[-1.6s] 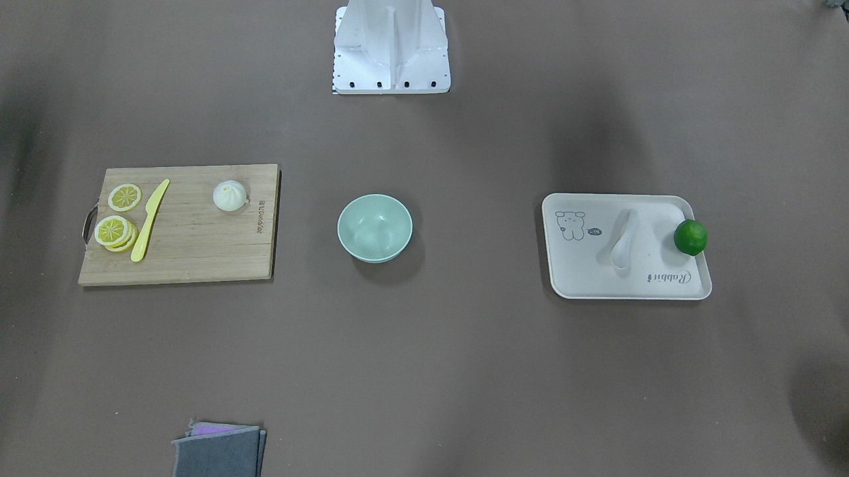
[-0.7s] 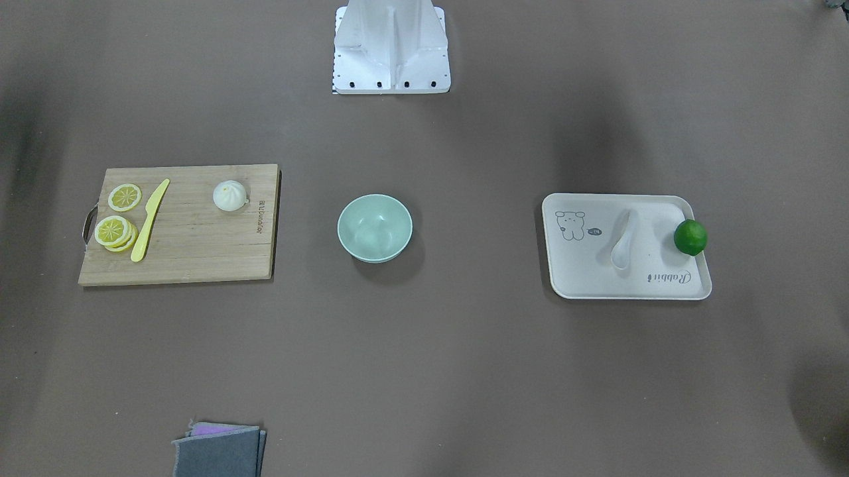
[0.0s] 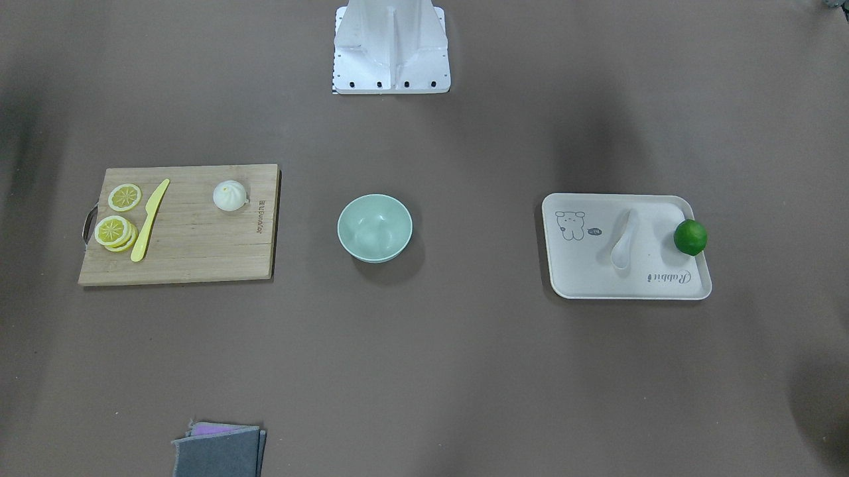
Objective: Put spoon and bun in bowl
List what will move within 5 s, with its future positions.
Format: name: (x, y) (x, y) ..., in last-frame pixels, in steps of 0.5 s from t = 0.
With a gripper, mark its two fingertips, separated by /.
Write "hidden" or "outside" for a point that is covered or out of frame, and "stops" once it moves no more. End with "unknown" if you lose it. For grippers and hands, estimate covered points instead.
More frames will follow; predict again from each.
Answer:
robot's left gripper: outside outside outside outside outside outside outside/(848, 177) (801, 216)/(748, 192) (712, 224)/(666, 199) (658, 238)/(615, 216) (652, 242)/(618, 225)

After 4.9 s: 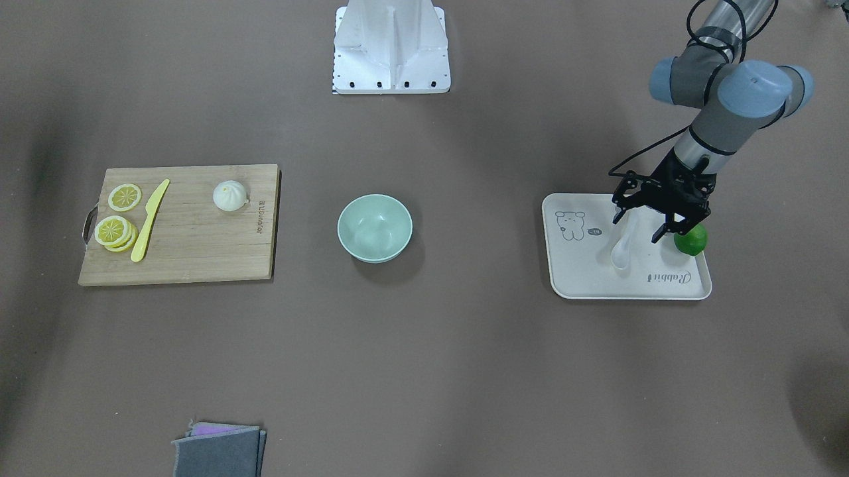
white spoon: (624, 241) (625, 242) (627, 242) (626, 239) (604, 219) (561, 235) (519, 251) (501, 261) (499, 261) (497, 259) (459, 243)
robot's left gripper: (654, 242)/(615, 222) (653, 244)/(620, 228) (647, 241)/(616, 226) (635, 235)/(627, 230) (608, 211)/(602, 207) (563, 214)/(556, 209) (515, 234)/(507, 230) (504, 242)/(496, 239) (502, 243)/(494, 239) (500, 240)/(492, 236) (473, 232)/(464, 228)
robot's right gripper: outside outside outside outside outside (129, 211)/(72, 221) (238, 196)/(188, 202) (252, 196)/(205, 200) (246, 203)/(205, 206) (234, 199)/(216, 200) (230, 197)/(217, 198)

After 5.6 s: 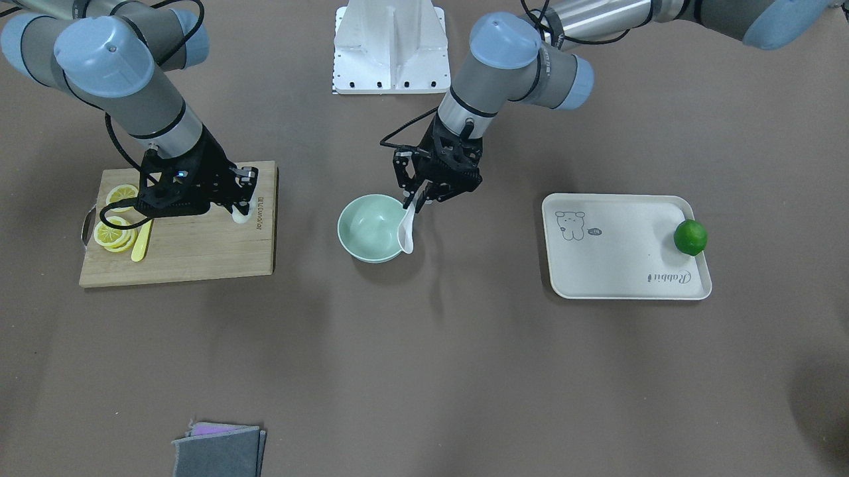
white spoon: (409, 223) (389, 216) (385, 218) (380, 220) stops
white bun: (239, 208) (260, 211) (288, 209) (316, 207) (334, 214) (345, 227) (357, 240) stops
robot's left gripper: (414, 210)/(406, 207) (389, 203)/(381, 200) (384, 211)/(370, 206) (459, 211)/(413, 188) (628, 229)/(575, 202) (713, 230)/(657, 204) (717, 229)/(661, 204) (762, 223)/(705, 200) (833, 216)/(776, 200) outside/(838, 205) outside
robot's right gripper: (244, 214)/(237, 214) (254, 218)/(246, 219) (261, 217)/(254, 217) (307, 210)/(299, 210) (355, 223)/(347, 224) (388, 229)/(355, 230) (405, 218)/(355, 221) (318, 196)/(264, 203) (97, 215)/(33, 219) outside outside

